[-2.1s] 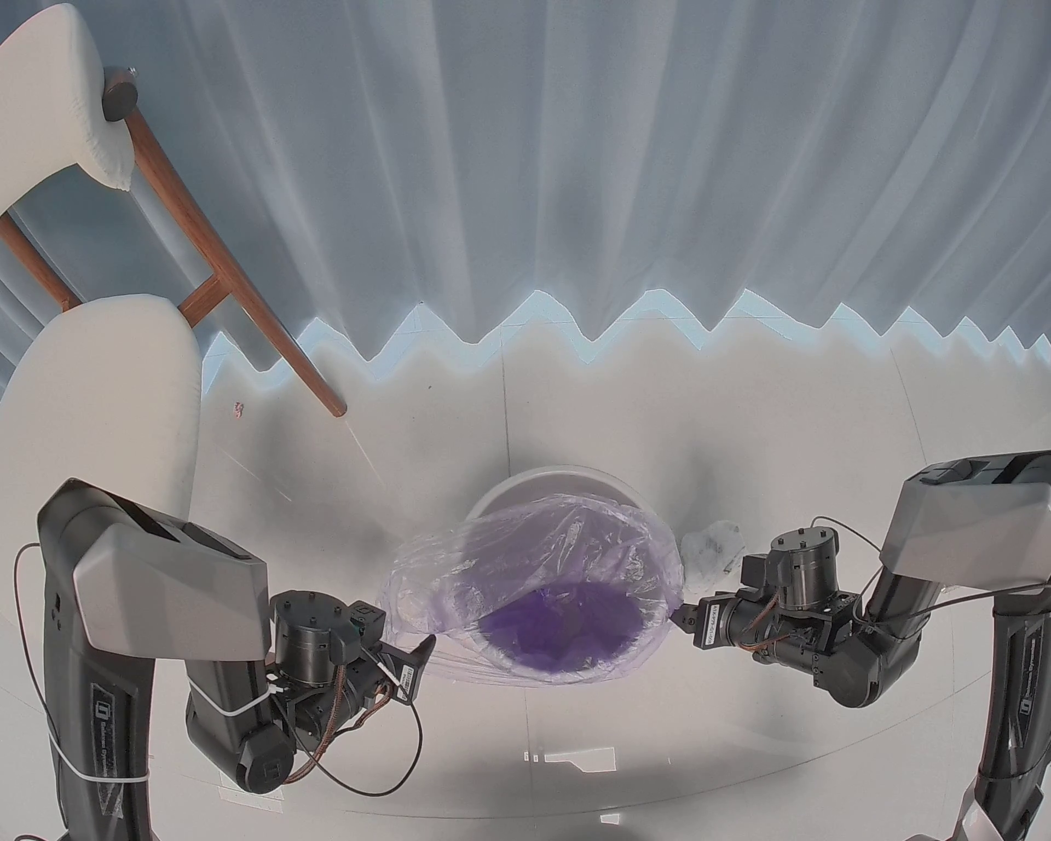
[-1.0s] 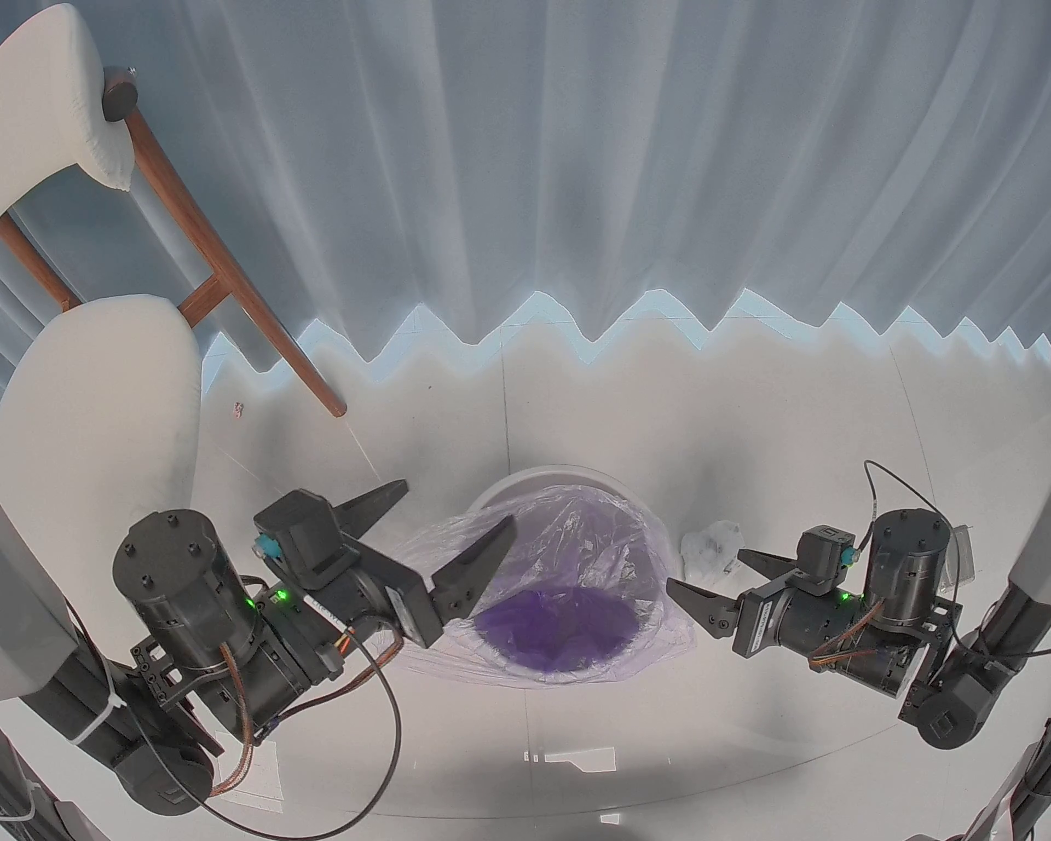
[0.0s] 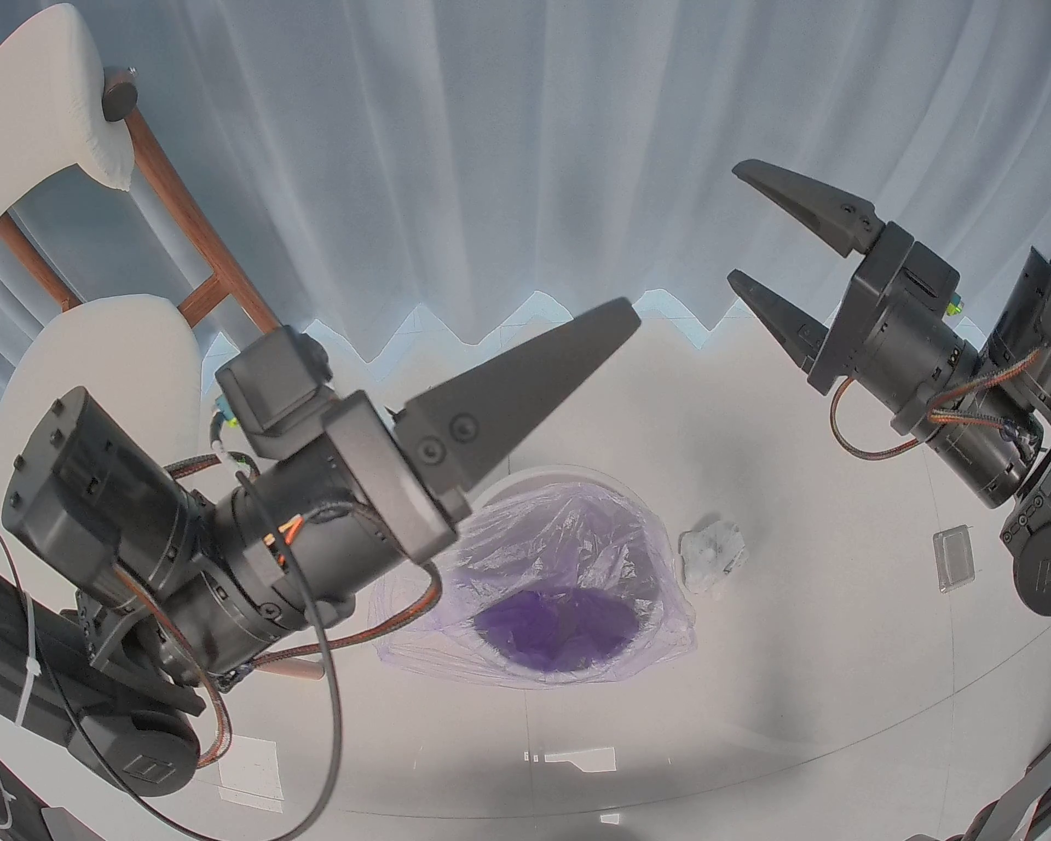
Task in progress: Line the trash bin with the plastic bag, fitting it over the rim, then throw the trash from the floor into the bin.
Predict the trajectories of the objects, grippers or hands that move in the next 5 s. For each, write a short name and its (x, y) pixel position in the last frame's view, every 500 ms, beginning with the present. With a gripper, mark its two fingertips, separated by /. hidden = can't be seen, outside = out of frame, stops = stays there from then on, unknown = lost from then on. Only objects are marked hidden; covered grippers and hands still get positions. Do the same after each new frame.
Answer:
purple plastic bag: (539, 588) (539, 588) (539, 588) (539, 588) (539, 588) (539, 588) (539, 588) (542, 586) (547, 572) (551, 555) (555, 549)
robot's left gripper: (555, 360)/(622, 313) (529, 431)/(626, 470) (466, 383)/(542, 420) (452, 338)/(525, 380) (444, 424)/(509, 493) (451, 466)/(507, 530) (453, 494)/(505, 552) (473, 526)/(485, 539) (477, 489)/(480, 491) (470, 442)/(473, 443) (472, 444)/(475, 445)
robot's right gripper: (737, 180)/(730, 288) (730, 319)/(743, 365) (705, 414)/(746, 403) (654, 382)/(712, 366) (652, 482)/(713, 442) (612, 541)/(677, 497) (605, 567)/(668, 525) (638, 547)/(653, 537) (655, 485)/(659, 483) (660, 425)/(664, 424) (651, 430)/(655, 430)

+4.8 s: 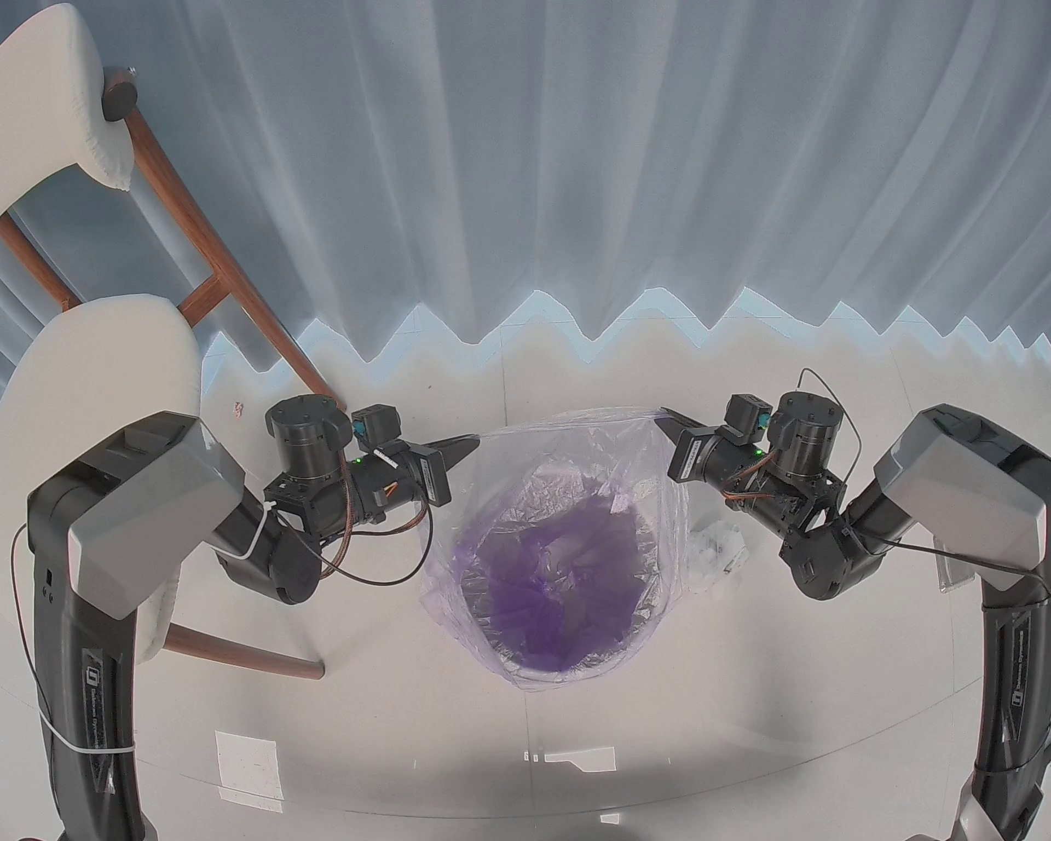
purple plastic bag: (553, 545) (557, 554) (561, 562) (564, 568) (566, 569) (566, 569) (565, 568) (564, 568) stops
robot's left gripper: (471, 440)/(475, 440) (476, 457)/(479, 458) (474, 469)/(477, 469) (489, 483)/(491, 482) (494, 487)/(496, 487) (485, 487)/(513, 480) (469, 446)/(505, 437) (450, 452)/(503, 467) (410, 549)/(477, 562) (404, 587)/(474, 600) (430, 608)/(447, 612)
robot's right gripper: (657, 422)/(660, 421) (647, 445)/(650, 445) (644, 457)/(647, 458) (634, 459)/(637, 460) (640, 459)/(642, 461) (624, 444)/(653, 474) (643, 409)/(669, 440) (654, 390)/(684, 414) (653, 390)/(684, 411) (643, 398)/(675, 417) (637, 405)/(669, 422)

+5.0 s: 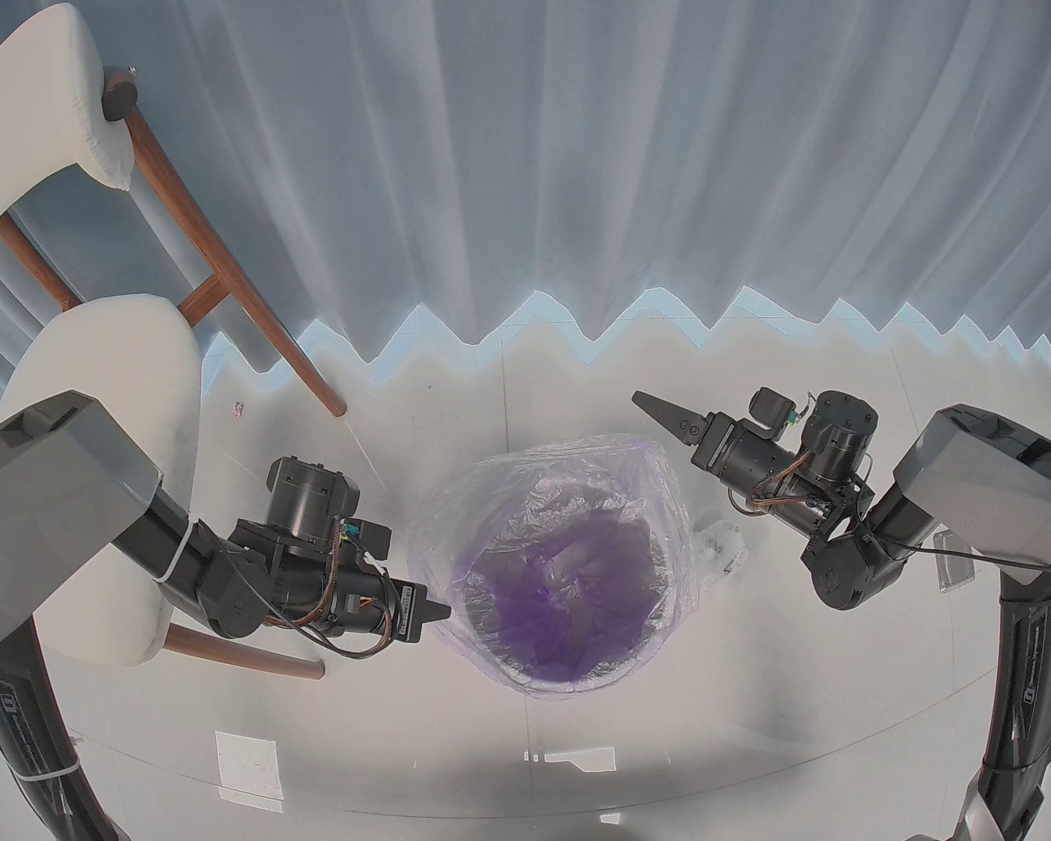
robot's left gripper: (430, 608)/(447, 612) (406, 618)/(410, 619) (423, 596)/(426, 597) (390, 580)/(452, 602) (383, 545)/(445, 574) (393, 483)/(447, 511) (417, 467)/(466, 491) (440, 481)/(486, 505) (461, 479)/(464, 481) (472, 468)/(475, 469) (476, 482)/(479, 482)
robot's right gripper: (637, 405)/(669, 422) (637, 405)/(670, 422) (636, 408)/(669, 425) (637, 407)/(670, 425) (642, 426)/(682, 427) (638, 460)/(674, 452) (631, 473)/(668, 462) (625, 483)/(659, 472) (641, 464)/(643, 464) (650, 444)/(652, 444) (644, 468)/(646, 469)

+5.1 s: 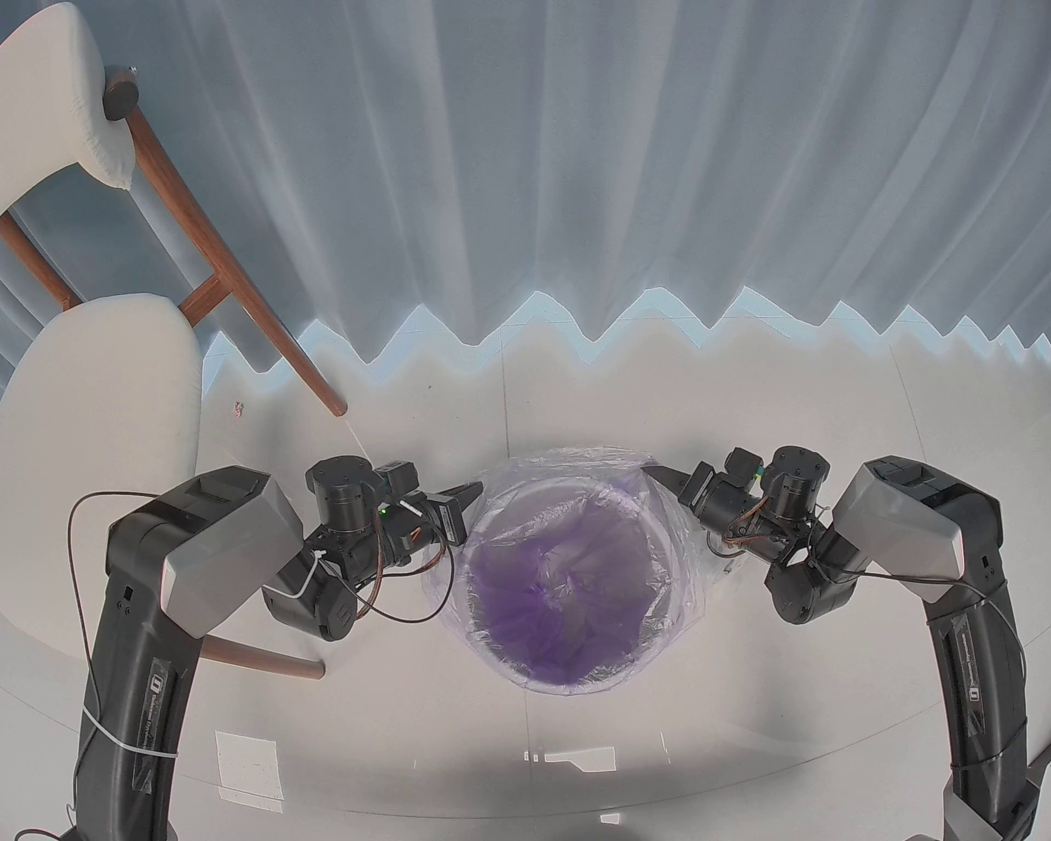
purple plastic bag: (563, 570) (564, 578) (565, 583) (565, 583) (564, 582) (563, 581) (563, 580) (552, 568) (524, 548) (506, 543) (507, 497)
white trash bin: (567, 583) (569, 584) (569, 585) (568, 585) (568, 585) (568, 585) (568, 584) (558, 571) (530, 551) (512, 545) (510, 499)
robot's left gripper: (476, 487)/(479, 487) (474, 499)/(476, 499) (471, 515)/(473, 515) (450, 508)/(486, 506) (437, 434)/(483, 429) (418, 387)/(479, 393) (334, 300)/(384, 270) (282, 287)/(322, 248) (259, 262)/(298, 227) (275, 277)/(313, 240) (287, 286)/(329, 252)
robot's right gripper: (645, 471)/(646, 473) (647, 480)/(648, 482) (646, 494)/(647, 495) (645, 475)/(661, 497) (671, 432)/(677, 470) (705, 362)/(714, 404) (692, 430)/(729, 455) (664, 534)/(722, 534) (627, 579)/(693, 575) (607, 595)/(675, 587) (596, 609)/(664, 599)

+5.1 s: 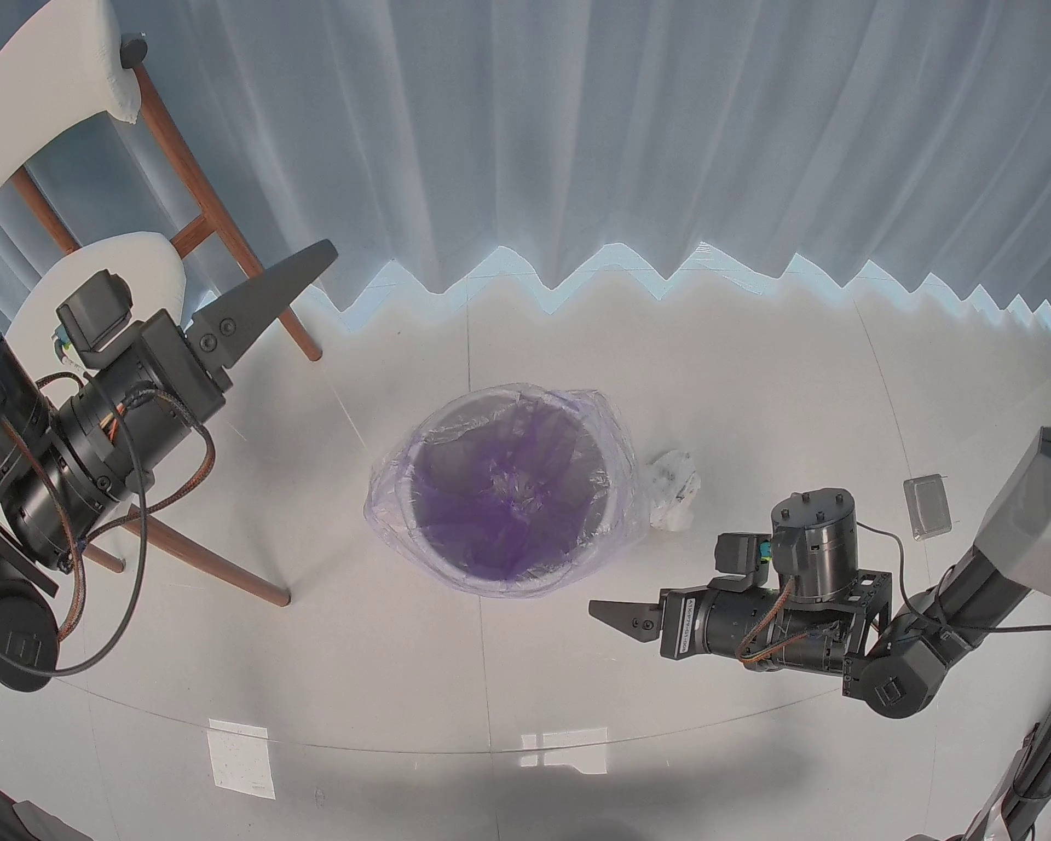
robot's left gripper: (284, 286)/(326, 252) (274, 344)/(334, 338) (278, 385)/(346, 387) (306, 405)/(378, 417) (325, 427)/(399, 446) (328, 434)/(404, 460) (330, 489)/(409, 515) (399, 579)/(482, 613) (488, 609)/(492, 611) (478, 599)/(482, 600) (471, 586)/(475, 587)
robot's right gripper: (594, 613)/(662, 602) (613, 596)/(681, 590) (617, 557)/(681, 559) (611, 536)/(670, 545) (597, 541)/(655, 551) (595, 558)/(652, 567) (603, 533)/(662, 544) (627, 445)/(688, 463) (670, 374)/(727, 401) (693, 333)/(748, 364) (698, 323)/(752, 355)

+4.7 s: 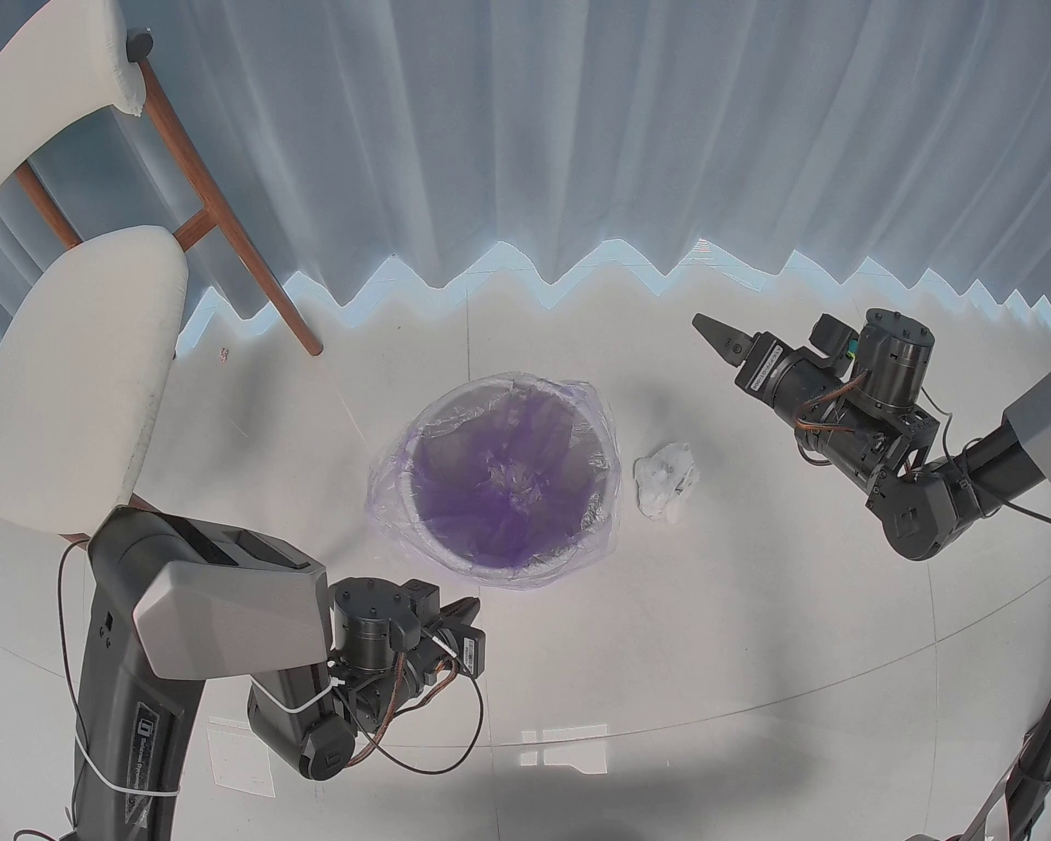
purple plastic bag: (499, 480) (499, 478) (506, 460) (506, 458) (506, 457) (508, 451) (513, 438) (517, 430) stops
white trash bin: (509, 476) (509, 475) (516, 457) (515, 455) (514, 453) (517, 447) (523, 432) (525, 424) stops
robot's left gripper: (471, 602)/(475, 603) (472, 571)/(476, 572) (478, 548)/(482, 549) (464, 554)/(467, 554) (462, 573)/(466, 574) (477, 549)/(481, 550) (489, 519)/(493, 519) (491, 532)/(495, 533) (486, 527)/(489, 527) (486, 531)/(490, 532) (462, 555)/(465, 556)
robot's right gripper: (696, 327)/(751, 359) (698, 321)/(753, 354) (699, 320)/(754, 353) (698, 323)/(753, 355) (697, 324)/(752, 356) (698, 323)/(753, 355) (701, 316)/(755, 349) (703, 312)/(757, 346) stops

